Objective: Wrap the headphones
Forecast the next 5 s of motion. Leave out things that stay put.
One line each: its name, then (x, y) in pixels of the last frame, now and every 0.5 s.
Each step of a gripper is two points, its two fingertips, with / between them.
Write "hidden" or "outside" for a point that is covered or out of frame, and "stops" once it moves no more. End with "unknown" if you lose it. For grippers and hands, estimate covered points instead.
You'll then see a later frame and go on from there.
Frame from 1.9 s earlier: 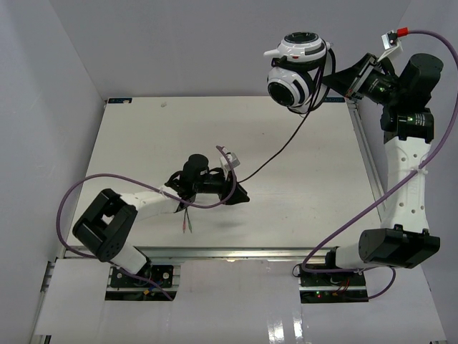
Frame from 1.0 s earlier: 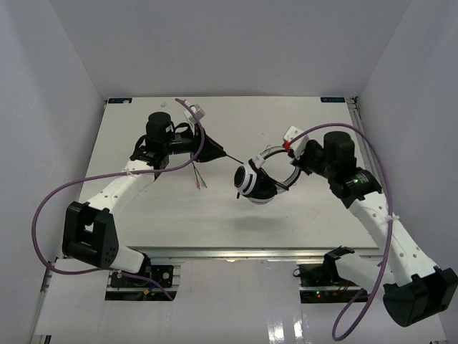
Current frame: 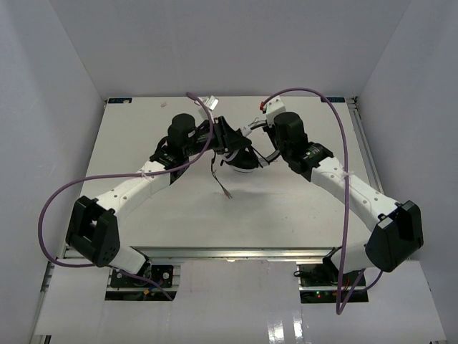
white and black headphones: (248, 148) (244, 134) (242, 125) (241, 118) (242, 110) (247, 115) (248, 114) (247, 116) (250, 113) (257, 142) (257, 166)
black headphone cable: (225, 161) (222, 156) (220, 153) (224, 152) (233, 150) (249, 162) (254, 166) (255, 168) (256, 170) (224, 171) (221, 179)
robot's left gripper: (248, 143)/(252, 142) (259, 158)/(268, 158) (252, 184)/(263, 189) (220, 177)/(235, 193) (208, 159)/(222, 178) (222, 147)/(231, 159) (236, 165)/(243, 184) (263, 164)/(269, 181) (258, 181)/(258, 181) (228, 166)/(228, 166) (228, 165)/(228, 165)
robot's right gripper: (279, 130)/(280, 130) (276, 124)/(277, 124) (277, 120)/(278, 119) (277, 111)/(278, 111) (273, 98)/(274, 97) (275, 100)/(276, 99) (277, 100)/(278, 99) (275, 103)/(276, 103) (283, 100)/(284, 99) (280, 112)/(281, 111) (278, 132)/(278, 131)

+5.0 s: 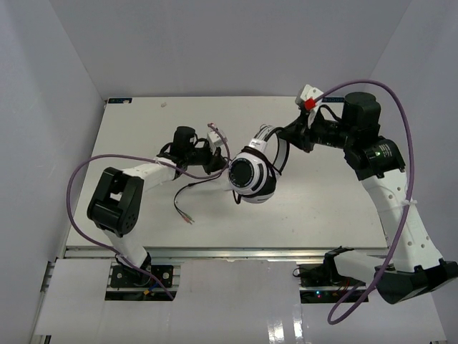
white and black headphones: (257, 168) (260, 181) (255, 156) (247, 132) (245, 112) (248, 119) (256, 155) (250, 173) (249, 161) (246, 163) (245, 169)
black headphone cable: (221, 179) (222, 172) (226, 175) (244, 168) (260, 154) (255, 151) (252, 164) (245, 179) (242, 173) (239, 174) (238, 179)
robot's left gripper: (228, 165)/(228, 165) (230, 150)/(230, 150) (233, 167)/(233, 167) (255, 156)/(255, 156) (273, 180)/(276, 183) (258, 173)/(260, 176) (242, 171)/(244, 175) (229, 190)/(230, 194) (229, 179)/(230, 183) (222, 175)/(223, 179) (225, 185)/(226, 189)
robot's right gripper: (278, 132)/(278, 131) (281, 149)/(281, 148) (284, 129)/(285, 128) (277, 117)/(278, 116) (283, 105)/(284, 105) (281, 114)/(282, 114) (278, 128)/(279, 127) (271, 153)/(271, 152) (269, 146)/(269, 146) (273, 153)/(273, 152) (261, 148)/(261, 147)

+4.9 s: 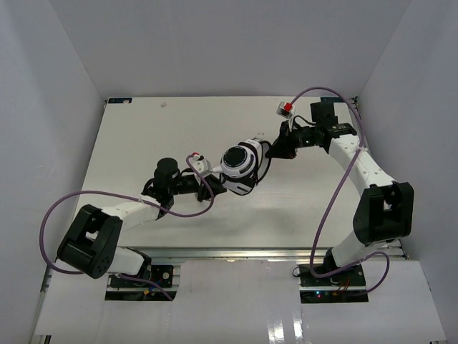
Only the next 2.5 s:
white and black headphones: (243, 166) (248, 176) (243, 197) (240, 188) (237, 184) (233, 189)
black headphone cable: (238, 178) (240, 181) (233, 192) (230, 193) (226, 197) (224, 203)
robot's left gripper: (226, 185)/(227, 189) (229, 179)/(230, 184) (226, 178)/(227, 183) (227, 173)/(228, 177) (209, 167)/(212, 169) (183, 149)/(191, 152)
robot's right gripper: (264, 154)/(265, 154) (261, 145)/(261, 144) (260, 169)/(260, 168) (258, 164)/(258, 163) (250, 157)/(251, 155) (244, 168)/(247, 153)

